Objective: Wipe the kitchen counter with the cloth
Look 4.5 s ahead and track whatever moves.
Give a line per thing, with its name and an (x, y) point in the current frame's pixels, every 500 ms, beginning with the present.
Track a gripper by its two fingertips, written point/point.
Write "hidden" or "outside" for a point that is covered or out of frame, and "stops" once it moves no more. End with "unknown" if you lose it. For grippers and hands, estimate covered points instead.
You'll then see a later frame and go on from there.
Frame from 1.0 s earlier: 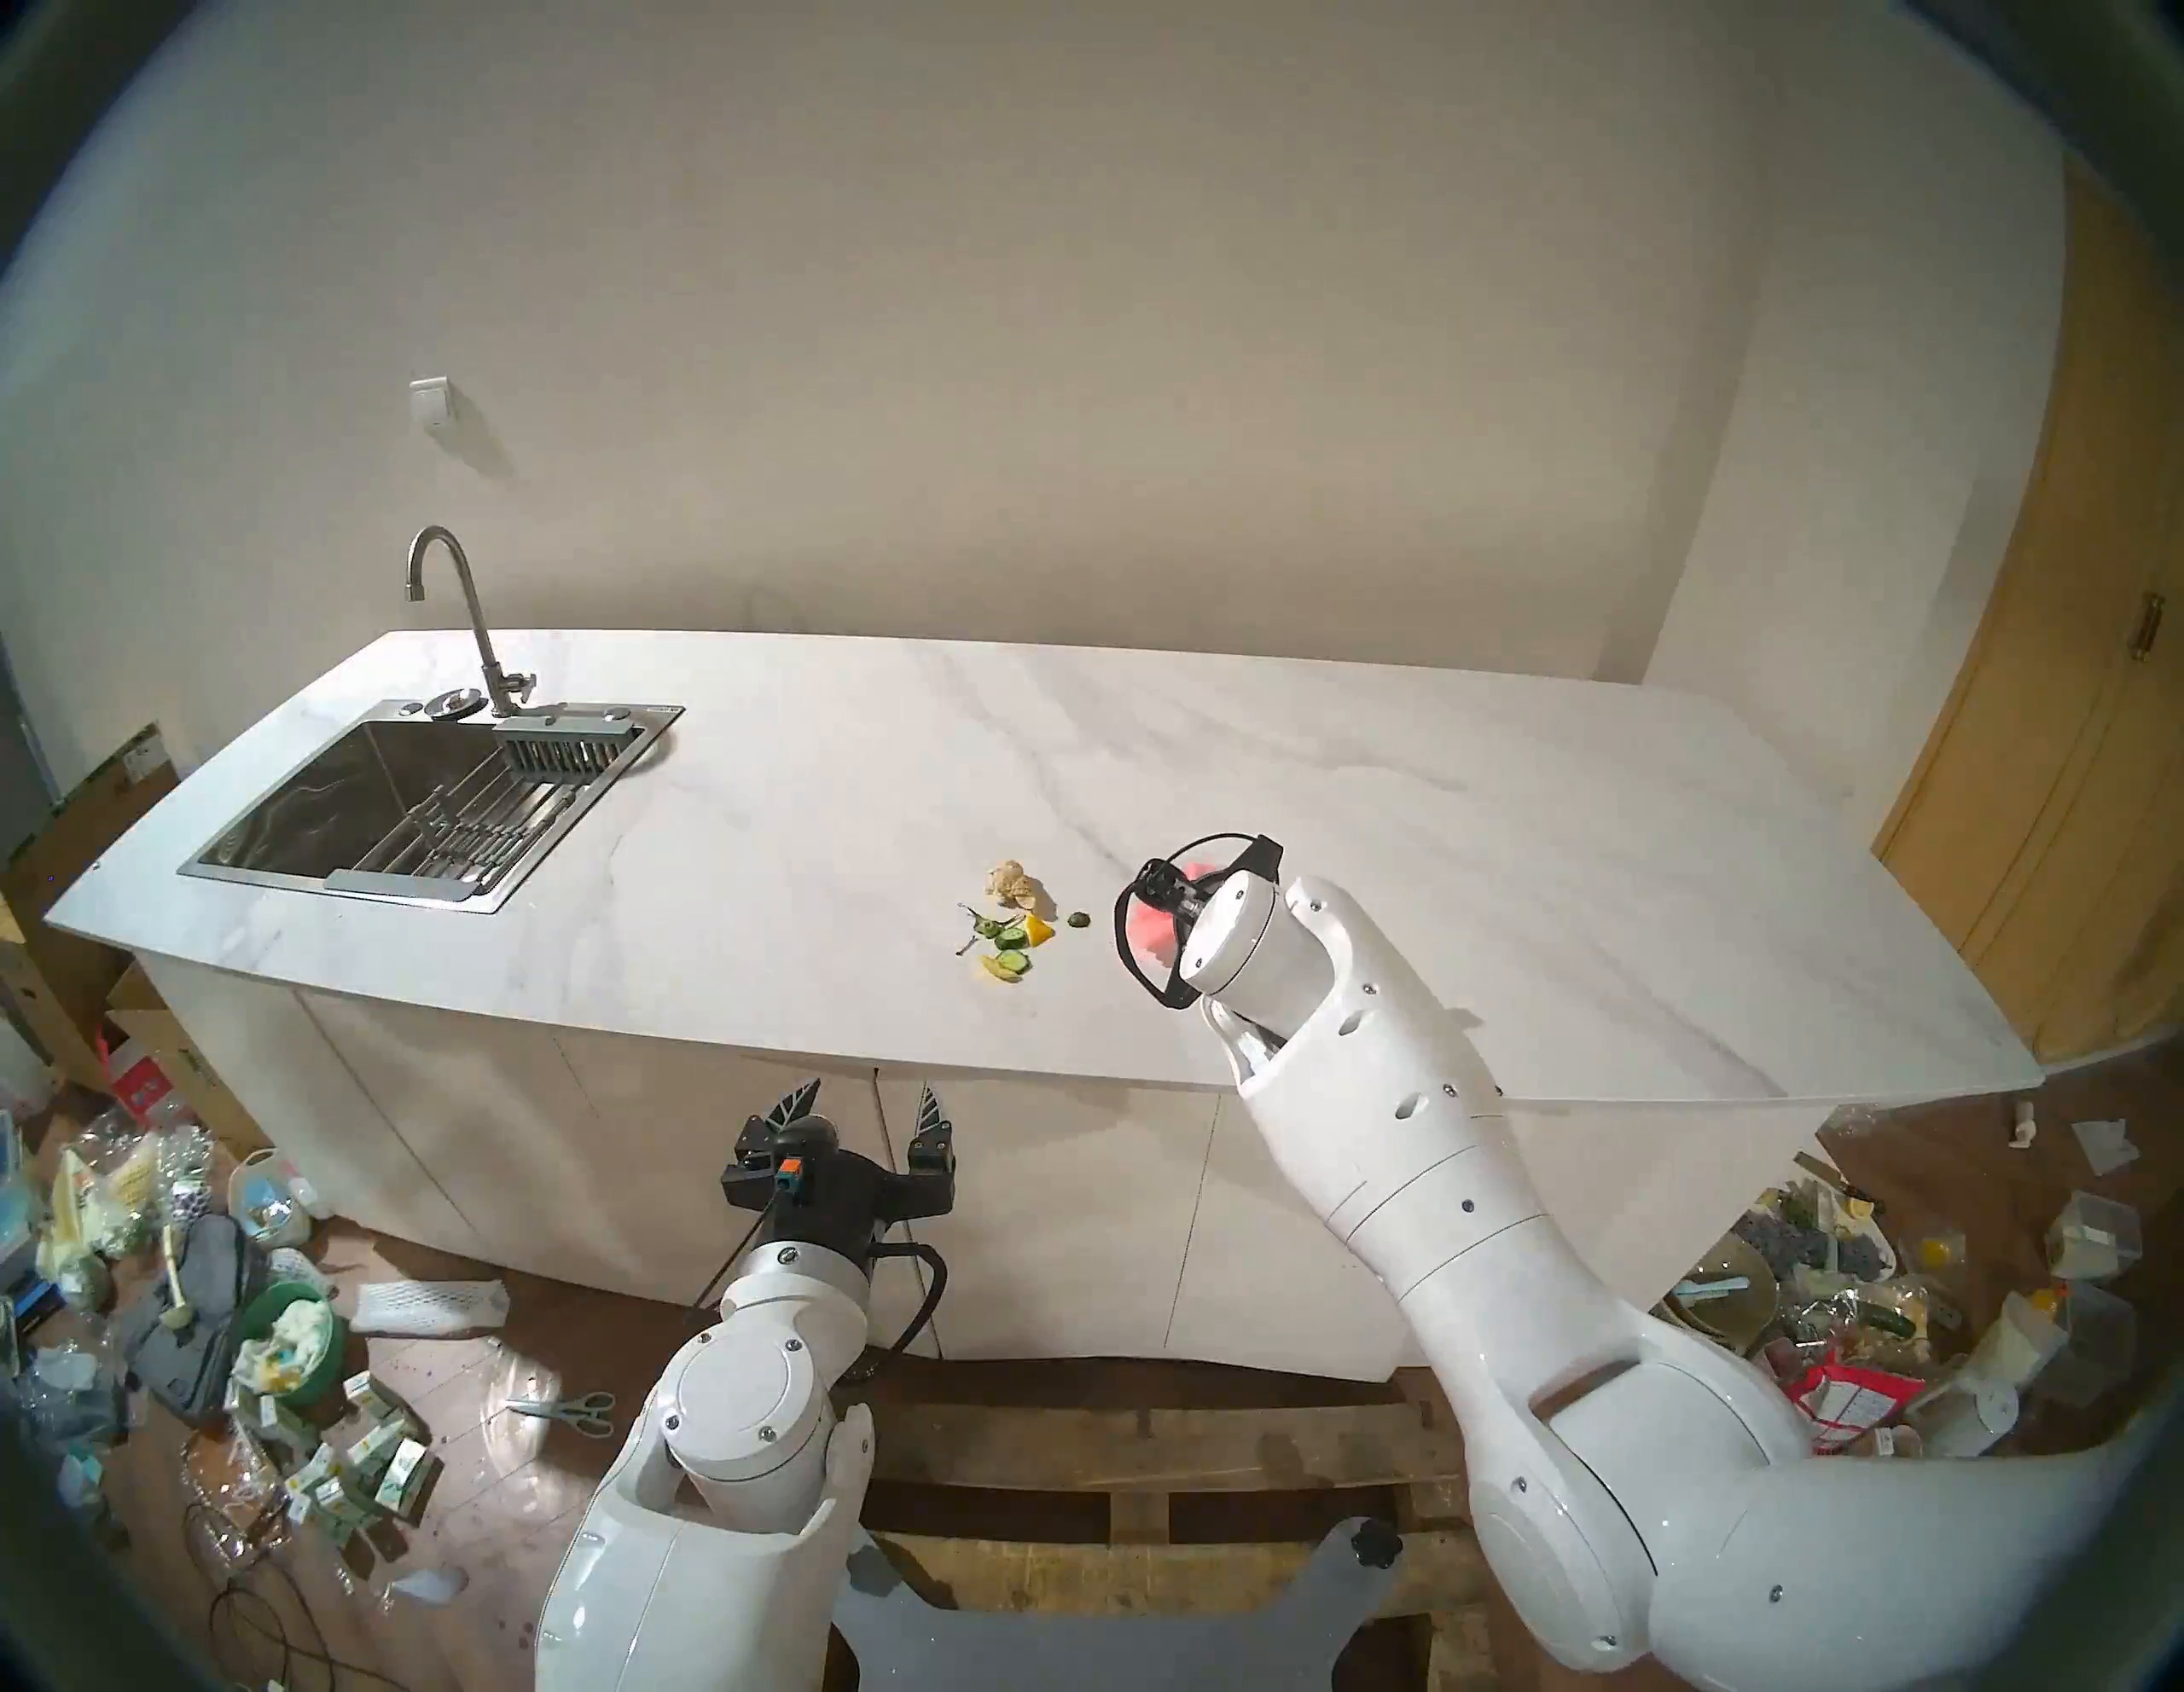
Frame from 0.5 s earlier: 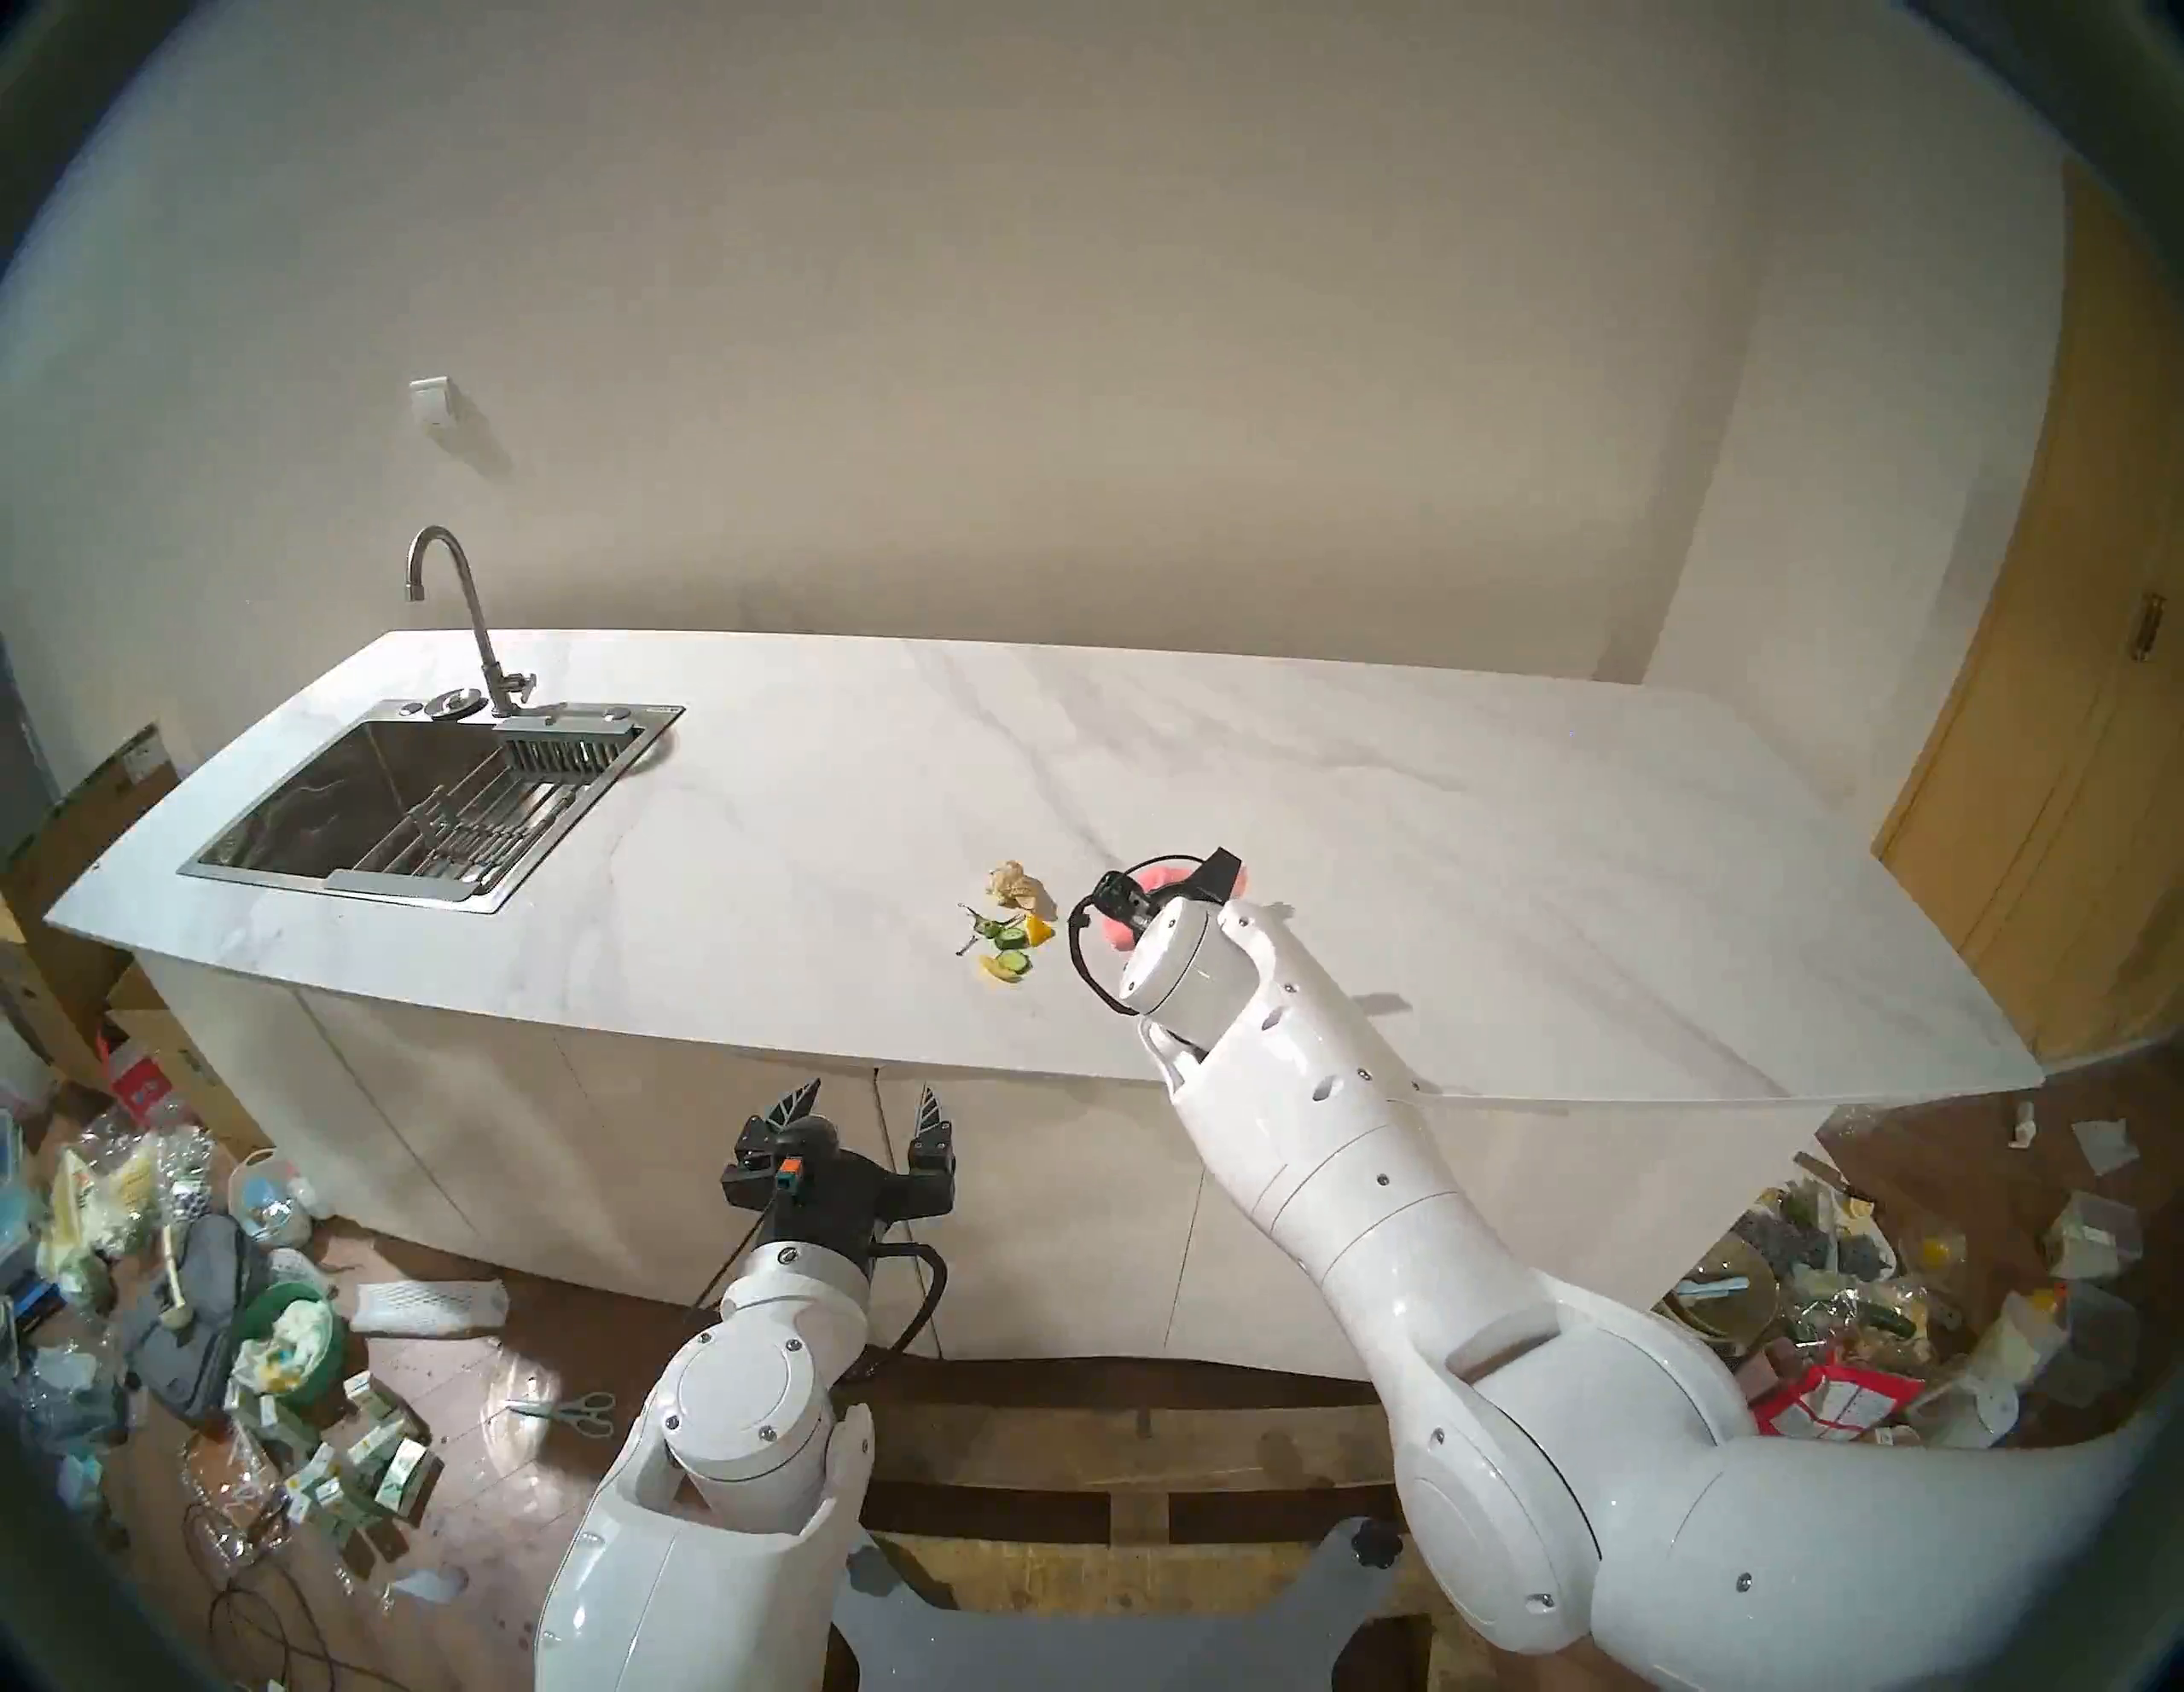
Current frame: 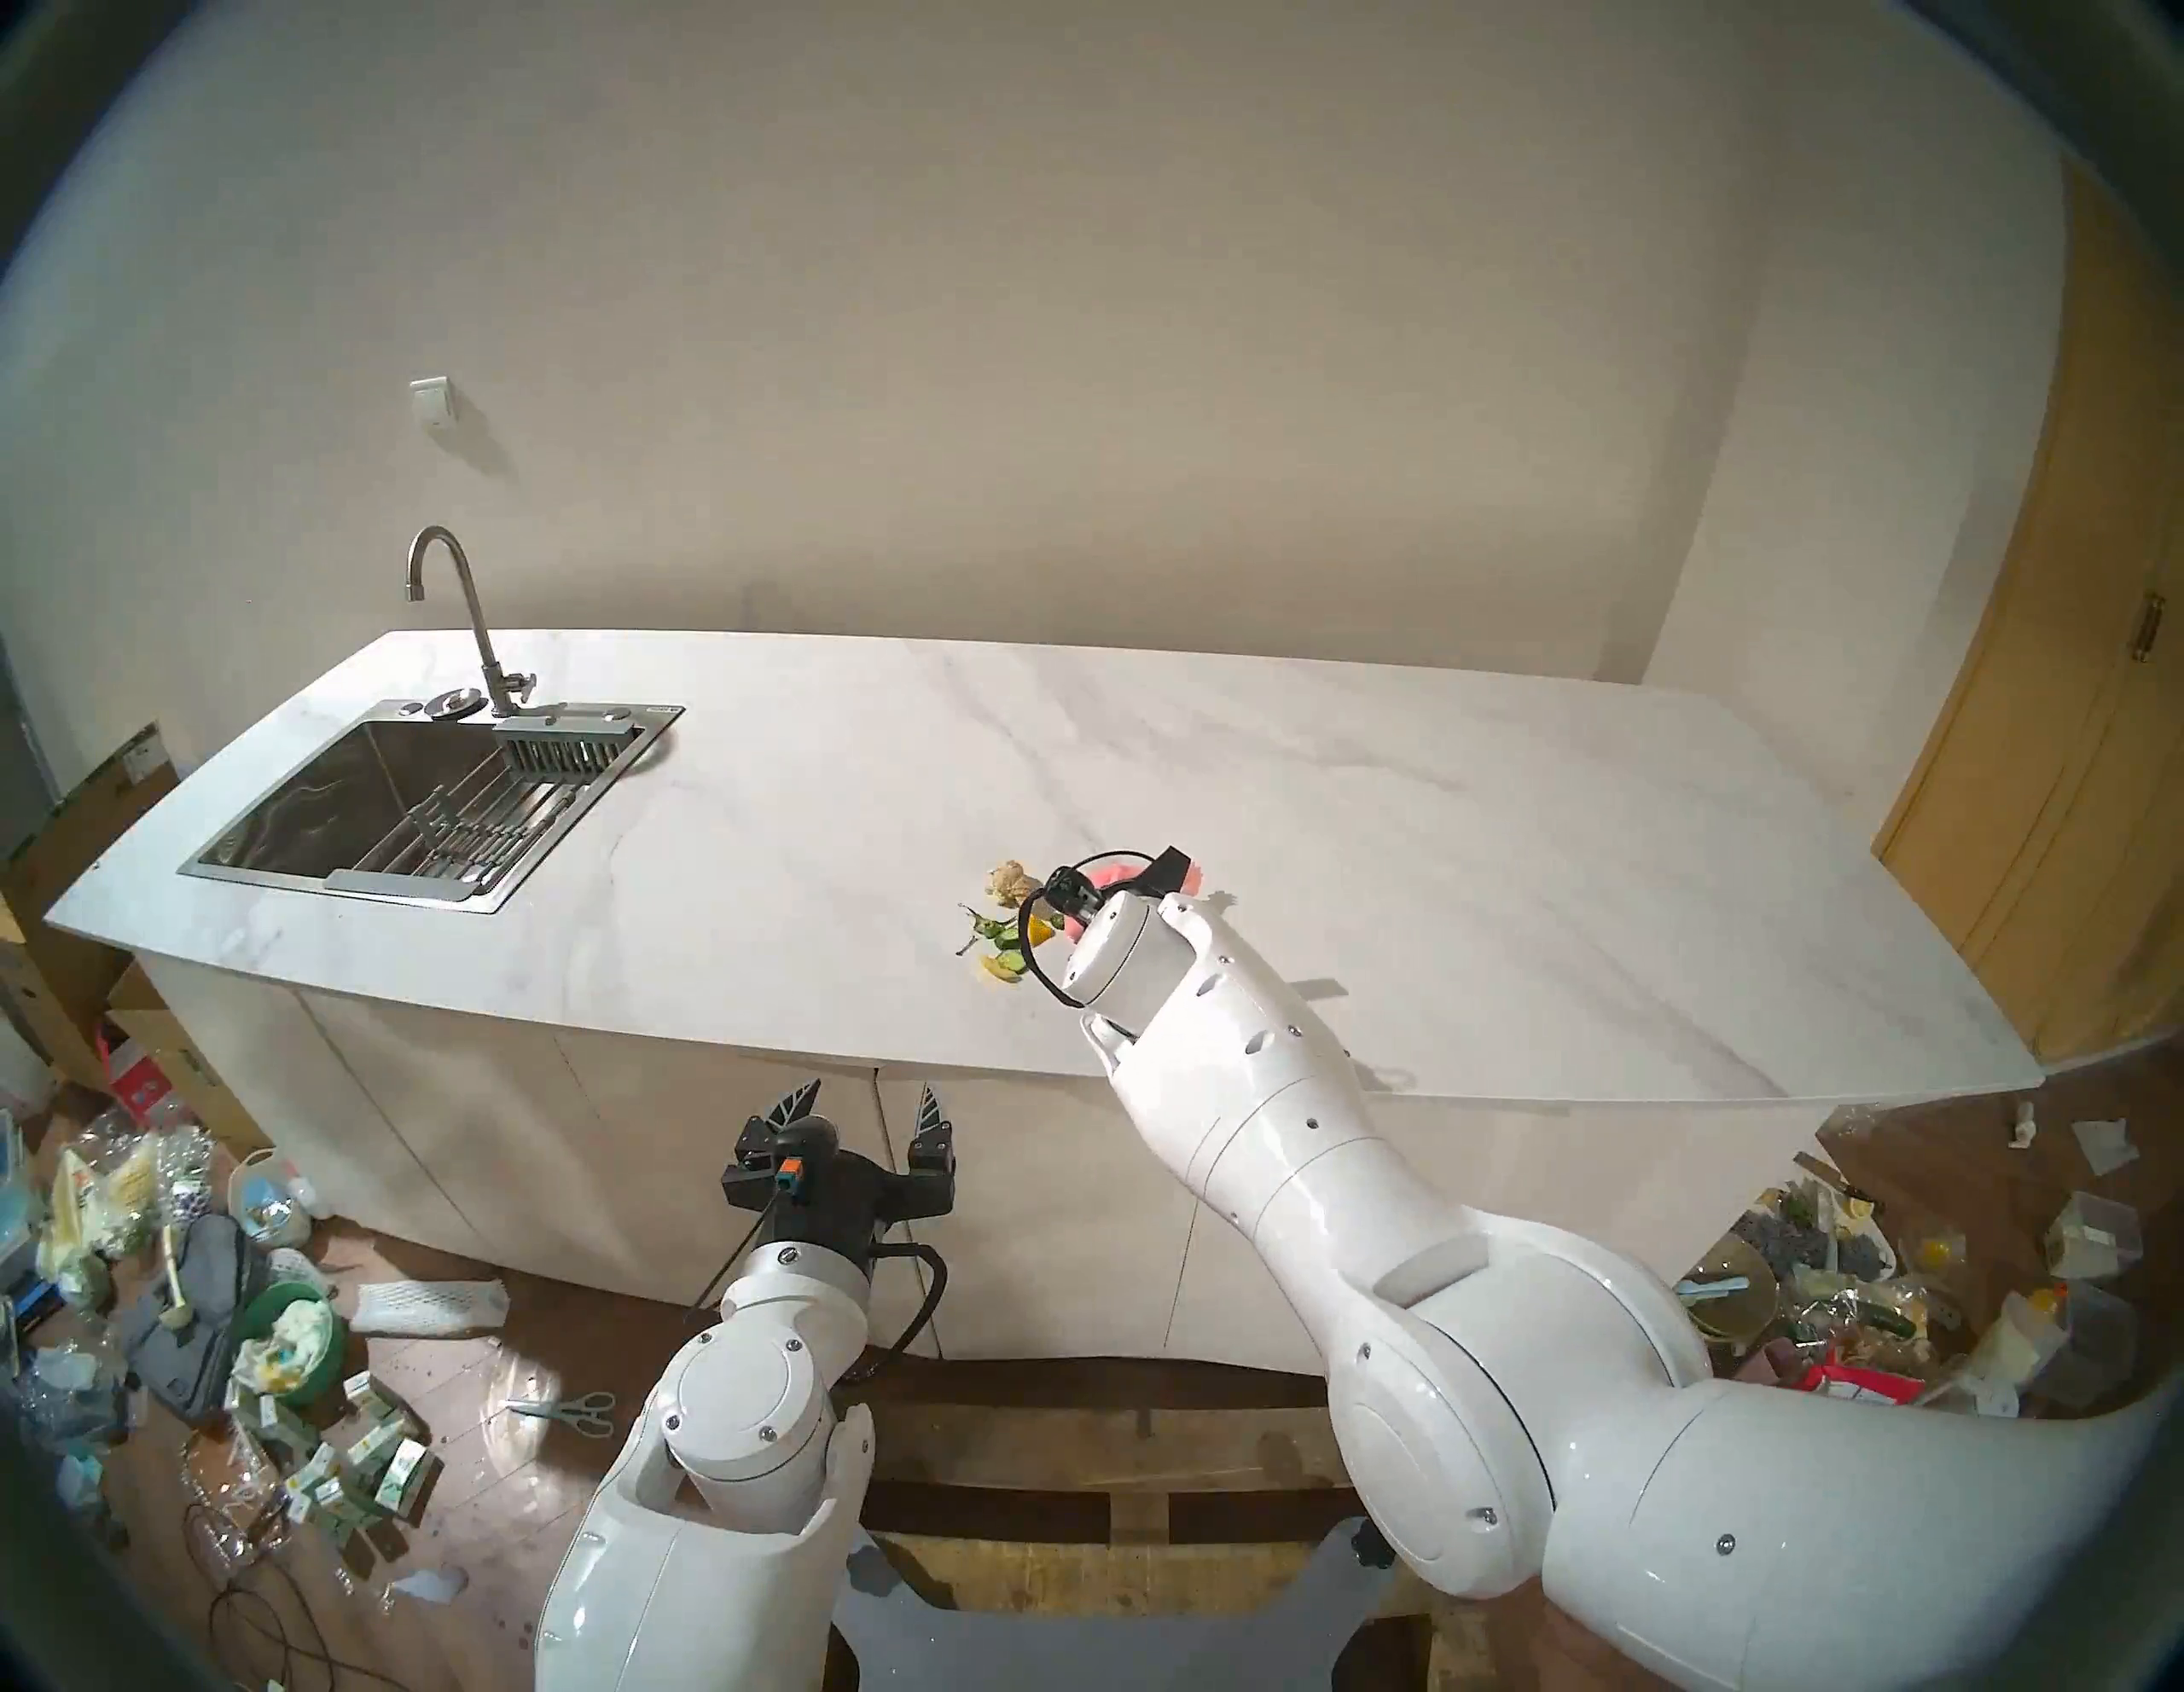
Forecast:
pink cloth: (1123, 897) (1176, 867) (1259, 836) (1278, 870) (1296, 892) (1310, 896) stops
robot's right gripper: (1115, 915)/(1114, 917) (1127, 889)/(1125, 892) (1235, 841)/(1233, 843) (1285, 878)/(1283, 880) (1321, 859)/(1275, 922) (1382, 852)/(1340, 918) (1427, 818)/(1365, 864) (1485, 819)/(1406, 847) (1545, 816)/(1454, 829) (1550, 816)/(1455, 819)

